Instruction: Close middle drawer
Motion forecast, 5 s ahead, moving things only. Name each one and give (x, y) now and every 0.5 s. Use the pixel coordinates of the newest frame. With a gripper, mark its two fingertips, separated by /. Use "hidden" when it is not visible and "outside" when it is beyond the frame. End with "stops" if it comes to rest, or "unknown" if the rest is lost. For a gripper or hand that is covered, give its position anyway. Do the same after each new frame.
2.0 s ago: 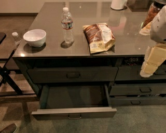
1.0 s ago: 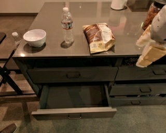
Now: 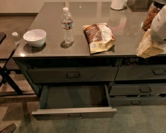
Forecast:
robot gripper: (140, 56)/(138, 52) (139, 61)/(138, 58) (137, 77)/(136, 74) (135, 87)/(134, 84) (133, 98)/(131, 95) (131, 104)/(130, 101) (130, 102)/(128, 100) (129, 107)/(127, 104) (127, 111)/(125, 108) (125, 114)/(123, 112) (123, 118)/(121, 116)

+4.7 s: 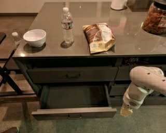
dark gray drawer with metal handle: (75, 100) (75, 100) (75, 100) (75, 100) (75, 100) (75, 100) (75, 99) (75, 98) (75, 98) (75, 95) (75, 92)
robot gripper: (124, 116)/(122, 113) (123, 119)/(121, 117) (121, 123)/(120, 121) (120, 125)/(118, 123) (114, 123)/(112, 121) (112, 121)/(110, 119) (109, 117)/(108, 115) (107, 115)/(105, 113) (107, 115)/(105, 113) (105, 110)/(104, 108) (104, 107)/(103, 105)

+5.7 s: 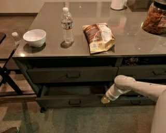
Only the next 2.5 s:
dark gray drawer with metal handle: (75, 89) (75, 86) (75, 83) stops
robot gripper: (103, 103)/(102, 101) (103, 99)/(102, 97) (103, 94)/(101, 92) (103, 93)/(101, 92) (103, 93)/(101, 91) (105, 95)/(104, 93)

